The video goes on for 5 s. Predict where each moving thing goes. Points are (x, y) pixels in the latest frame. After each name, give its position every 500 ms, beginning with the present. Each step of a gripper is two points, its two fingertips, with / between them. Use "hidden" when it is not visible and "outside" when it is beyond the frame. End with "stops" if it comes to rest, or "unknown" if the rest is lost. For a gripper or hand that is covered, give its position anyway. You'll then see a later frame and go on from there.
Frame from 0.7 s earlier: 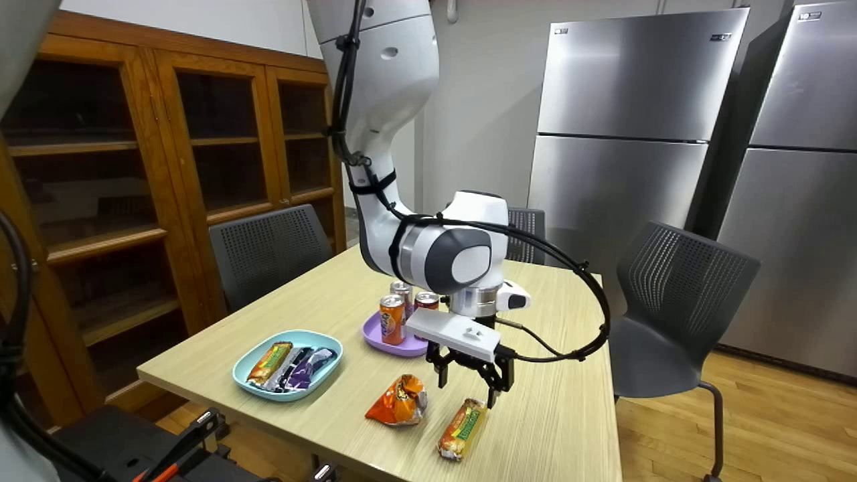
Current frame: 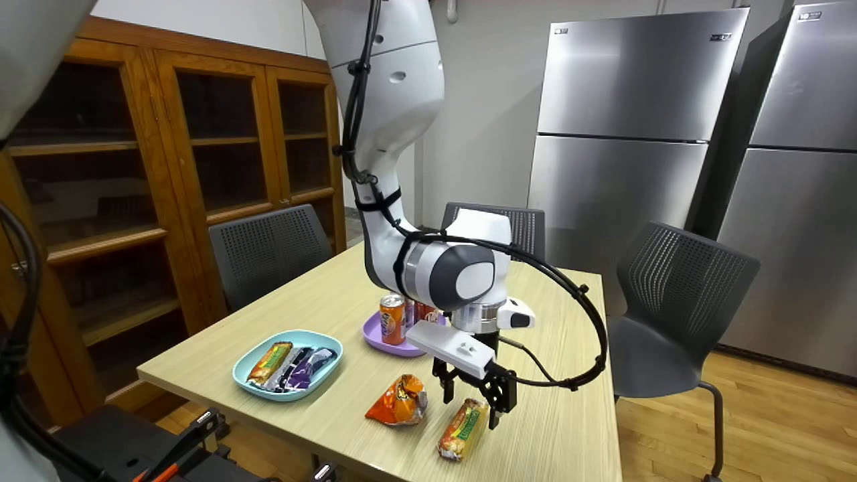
green and orange granola bar: (462, 430) (461, 430) (462, 425) (467, 401) (451, 376) (417, 359) (384, 347) (362, 342) (346, 338) (327, 336) (309, 334)
orange chip bag: (399, 403) (399, 403) (399, 403) (399, 403) (395, 402) (388, 401) (380, 398) stops
gripper: (492, 426)/(449, 404) (490, 433)/(451, 413) (483, 426)/(464, 416) (491, 401)/(472, 392) (481, 369)/(461, 362) (439, 349)/(420, 345) (398, 341)/(380, 339) (378, 334)/(360, 333) (364, 329)/(345, 329) (345, 326)/(327, 326) (324, 324)/(306, 325)

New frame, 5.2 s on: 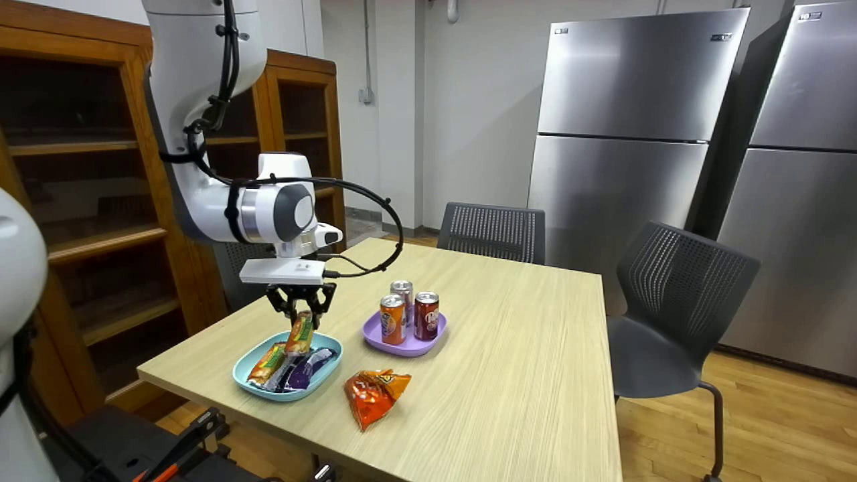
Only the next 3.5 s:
green and orange granola bar: (301, 333) (293, 345) (285, 357) stops
gripper: (316, 326)/(297, 326) (300, 336)/(280, 336) (302, 339)/(276, 339) (315, 331)/(272, 331) (335, 313)/(293, 313) (363, 297)/(321, 294) (374, 294)/(332, 292) (374, 294)/(332, 292)

